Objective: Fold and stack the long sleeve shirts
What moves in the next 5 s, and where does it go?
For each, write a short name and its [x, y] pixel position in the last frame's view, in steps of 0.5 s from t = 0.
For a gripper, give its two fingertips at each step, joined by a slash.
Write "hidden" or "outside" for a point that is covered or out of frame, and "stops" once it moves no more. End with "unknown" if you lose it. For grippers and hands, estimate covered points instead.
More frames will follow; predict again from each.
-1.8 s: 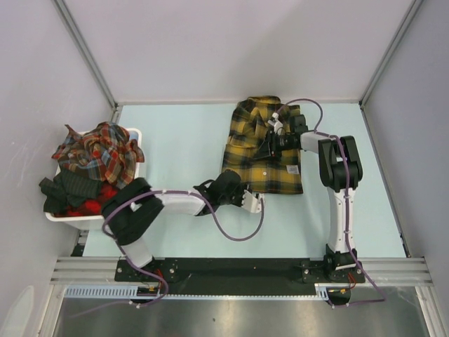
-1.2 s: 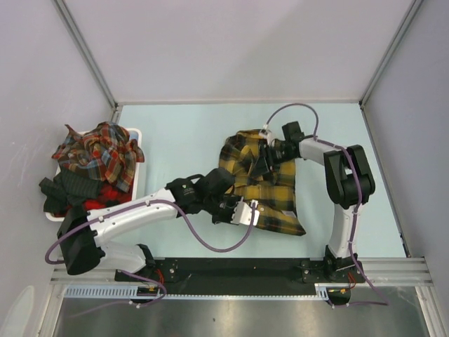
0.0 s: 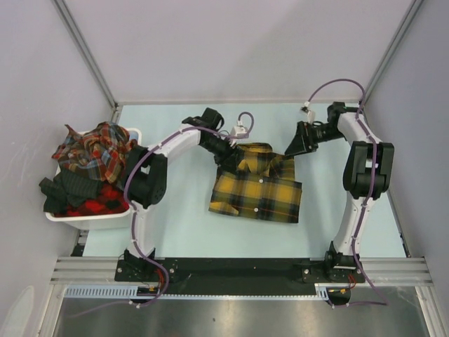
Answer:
yellow plaid shirt: [256, 185] [257, 186] [257, 186] [256, 185] [255, 185] [255, 178] [255, 172] [255, 166] stops
robot's left gripper: [236, 168]/[237, 173] [217, 168]/[222, 172] [218, 169]/[224, 173] [220, 167]/[226, 171] [223, 176]/[225, 178] [224, 155]/[224, 155] [226, 142]/[226, 142] [224, 147]/[224, 147] [206, 132]/[219, 134] [242, 185]/[248, 179] [222, 190]/[229, 181]
robot's right gripper: [284, 154]/[291, 155] [290, 179]/[298, 179] [291, 188]/[297, 185] [290, 185]/[290, 185] [291, 181]/[291, 181] [290, 155]/[290, 155] [288, 142]/[288, 142] [283, 145]/[283, 145] [290, 122]/[303, 120] [245, 180]/[252, 186] [268, 174]/[272, 186]

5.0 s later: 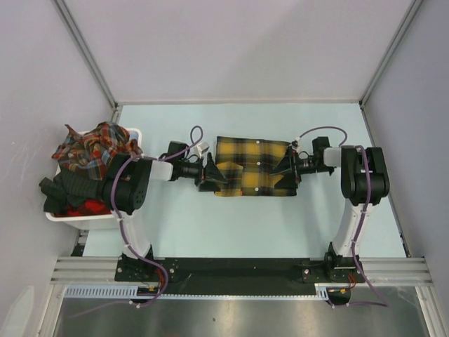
yellow plaid shirt: [255, 167] [255, 167] [255, 167] [255, 167] [255, 167] [255, 167] [255, 167] [255, 167] [256, 175] [257, 187] [257, 192]
robot's left gripper: [221, 189]/[228, 181] [252, 170]/[260, 170] [221, 179]/[232, 174] [246, 155]/[257, 153] [219, 159]/[231, 155] [177, 131]/[192, 127] [165, 136]/[180, 133] [167, 137]/[182, 135] [167, 137]/[182, 135] [189, 151]/[203, 153] [219, 177]/[228, 172]
robot's right gripper: [269, 174]/[274, 185] [255, 157]/[260, 167] [275, 158]/[280, 169] [260, 151]/[266, 161] [273, 145]/[283, 147] [220, 188]/[222, 183] [218, 196]/[218, 195] [214, 192]/[215, 187] [217, 189]/[217, 189] [265, 236]/[261, 231] [284, 215]/[281, 196]

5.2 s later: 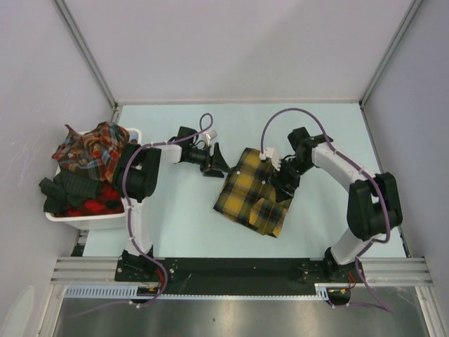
yellow plaid shirt: [257, 192] [257, 192] [254, 188] [224, 140] [219, 148] [234, 169] [243, 180] [249, 176] [259, 165] [258, 166] [252, 176]
robot's left gripper: [224, 177]/[232, 172] [234, 180]/[240, 176] [240, 178]/[240, 178] [214, 118]/[214, 118] [232, 153]/[232, 153] [264, 190]/[268, 199] [230, 146]/[241, 154] [211, 157]/[222, 161] [218, 171]/[226, 174] [236, 185]/[236, 185] [237, 213]/[241, 216]
robot's right gripper: [277, 201]/[280, 188] [274, 190]/[281, 179] [276, 187]/[284, 178] [285, 185]/[294, 179] [294, 175]/[303, 177] [295, 178]/[303, 186] [275, 186]/[285, 200] [263, 193]/[264, 193] [287, 167]/[287, 167] [286, 166]/[286, 166] [261, 161]/[266, 158]

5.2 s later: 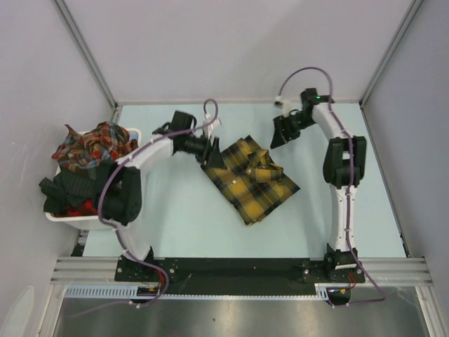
yellow plaid shirt: [250, 180] [250, 180] [250, 180] [250, 183] [250, 182] [250, 180] [250, 180] [249, 179] [249, 158] [249, 130] [247, 123]
robot's left gripper: [222, 167]/[228, 170] [218, 155]/[227, 160] [218, 193]/[219, 194] [206, 178]/[214, 179] [212, 169]/[217, 170] [212, 160]/[217, 161] [206, 186]/[217, 184] [215, 182]/[216, 182] [217, 156]/[217, 156] [217, 130]/[217, 130] [210, 121]/[220, 123]
robot's right gripper: [271, 148]/[279, 144] [281, 183]/[293, 194] [277, 163]/[280, 165] [287, 160]/[294, 164] [282, 178]/[283, 178] [283, 177]/[288, 179] [283, 170]/[292, 174] [281, 173]/[283, 174] [282, 149]/[282, 149] [278, 124]/[278, 124] [274, 113]/[281, 114]

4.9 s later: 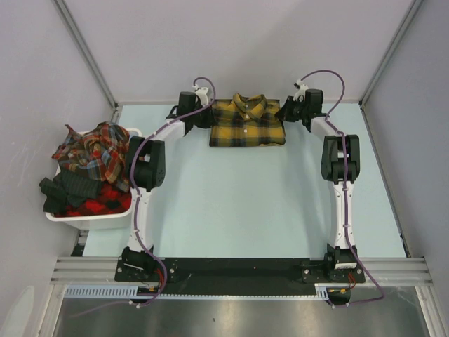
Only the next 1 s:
robot's left gripper: [214, 123]/[217, 123] [199, 101]/[216, 105] [181, 139]/[200, 146]
robot's right gripper: [275, 115]/[277, 116] [294, 91]/[311, 91] [291, 154]/[307, 149]

